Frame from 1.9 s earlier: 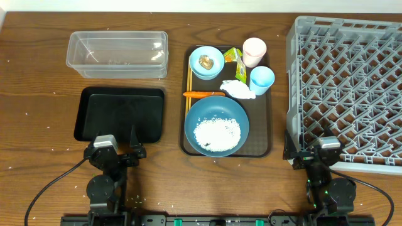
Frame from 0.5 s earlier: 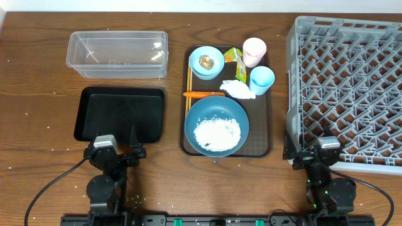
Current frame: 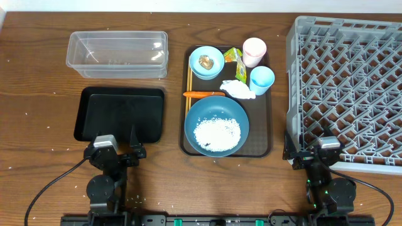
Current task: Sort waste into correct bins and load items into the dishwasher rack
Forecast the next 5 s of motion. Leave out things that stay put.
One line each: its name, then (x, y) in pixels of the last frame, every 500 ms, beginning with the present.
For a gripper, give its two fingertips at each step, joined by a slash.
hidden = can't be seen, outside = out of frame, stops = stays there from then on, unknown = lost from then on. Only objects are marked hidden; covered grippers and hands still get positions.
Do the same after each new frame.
robot's left gripper: (101, 133)/(133, 127) (101, 133)/(133, 127) (100, 133)/(132, 127) (102, 132)/(134, 127) (108, 129)/(140, 126) (104, 99)/(138, 97) (108, 79)/(142, 79) (110, 83)/(143, 82) (143, 61)/(173, 64) (204, 44)/(229, 57) (215, 60)/(229, 69)
robot's right gripper: (287, 130)/(321, 126) (287, 130)/(321, 126) (288, 130)/(323, 126) (294, 124)/(329, 121) (289, 120)/(324, 114) (279, 88)/(313, 76) (262, 62)/(292, 52) (263, 59)/(295, 52) (259, 58)/(290, 50) (263, 64)/(294, 58) (265, 67)/(297, 61)

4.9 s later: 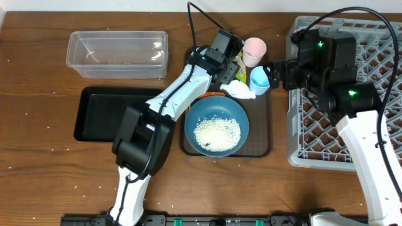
light blue bowl: (207, 62) (207, 62) (207, 63) (207, 63) (185, 75) (162, 87) (140, 99) (131, 103) (124, 102) (122, 94) (121, 87)
robot's left gripper: (214, 58)/(230, 69) (217, 66)/(226, 72) (218, 72)/(224, 76) (220, 73)/(221, 73) (212, 67)/(213, 67) (171, 84)/(172, 84) (157, 94)/(157, 94) (143, 99)/(143, 99) (123, 93)/(123, 93) (122, 91)/(121, 91) (130, 77)/(130, 77)

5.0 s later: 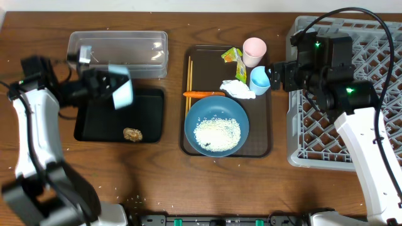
light blue bowl: (121, 87) hidden (207, 61) (207, 66) hidden (209, 72) (209, 72) (209, 72) (209, 72) (209, 72) (209, 60)
large dark blue plate: (217, 126) (217, 126) (217, 126) (217, 126) (217, 126) (217, 126) (217, 126) (216, 126) (214, 125) (212, 122) (211, 105)
white rice: (217, 134) (217, 134) (217, 134) (217, 134) (217, 134) (217, 134) (217, 134) (217, 134) (215, 133) (213, 131) (209, 113)
orange carrot: (204, 94) (204, 94) (204, 94) hidden hidden (204, 94) (204, 94) (204, 94) (204, 94) (205, 92) (208, 79)
robot's left gripper: (130, 77)/(130, 77) (194, 54)/(194, 54) (220, 64)/(220, 64) (221, 73)/(229, 79) (214, 66)/(227, 74) (229, 114)/(245, 130) (233, 127)/(247, 144) (237, 125)/(248, 139) (238, 125)/(248, 136) (238, 114)/(247, 122) (234, 115)/(237, 117)
robot's right gripper: (267, 69)/(298, 64) (267, 69)/(298, 64) (267, 69)/(299, 64) (268, 69)/(300, 64) (268, 69)/(300, 64) (268, 69)/(299, 64) (268, 72)/(294, 69) (325, 56)/(352, 65) (326, 58)/(353, 68) stops

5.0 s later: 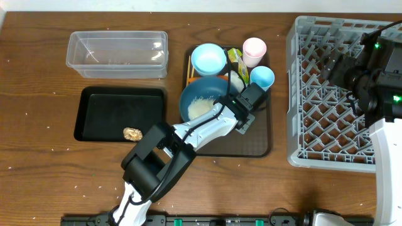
large dark blue plate: (211, 105) (212, 99) (198, 96) (172, 98) (156, 100) (151, 102) (143, 103) (129, 105) (122, 102) (121, 98) (122, 98)
white rice: (209, 113) (209, 105) (193, 103) (165, 108) (148, 110) (141, 112) (131, 118) (124, 124) stops
robot's left gripper: (234, 115)/(237, 117) (233, 115)/(234, 115) (230, 109)/(231, 110) (198, 101)/(199, 101) (177, 92)/(178, 92) (165, 90)/(165, 90) (151, 87)/(152, 87) (134, 88)/(134, 87) (120, 83)/(120, 82) (118, 79)/(118, 78) (118, 79)/(118, 78)

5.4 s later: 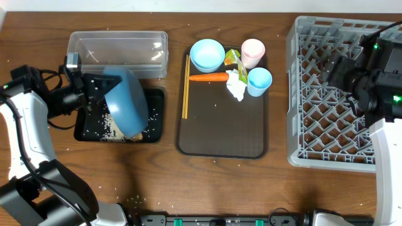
large dark blue plate: (126, 102) (125, 98) (145, 96) (175, 100) (207, 103) (223, 112) (226, 119) (226, 119) stops
robot's left gripper: (121, 81)/(121, 81) (120, 79)/(120, 79) (132, 82)/(132, 82) (191, 99)/(192, 99) (227, 116)/(228, 117) (238, 132)/(238, 133) (236, 129)/(248, 143) (196, 60)/(215, 70) (197, 69)/(212, 81) (199, 73)/(213, 85) (200, 74)/(214, 86)

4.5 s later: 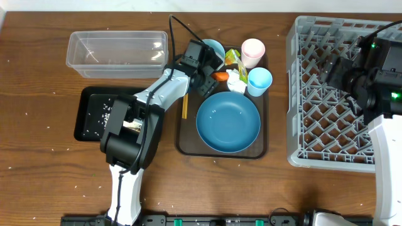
orange carrot: (209, 77) (210, 79) (210, 81) (207, 80) (168, 85) (121, 105) (124, 113) (126, 118) (126, 118) hidden (126, 118)
robot's left gripper: (199, 73)/(213, 85) (200, 74)/(214, 86) (205, 83)/(210, 87) (202, 78)/(206, 82) (163, 90)/(169, 91) (119, 119)/(124, 118) (125, 123)/(130, 122) (120, 125)/(135, 120) (142, 75)/(164, 73) (189, 45)/(210, 48) (224, 64)/(243, 69)

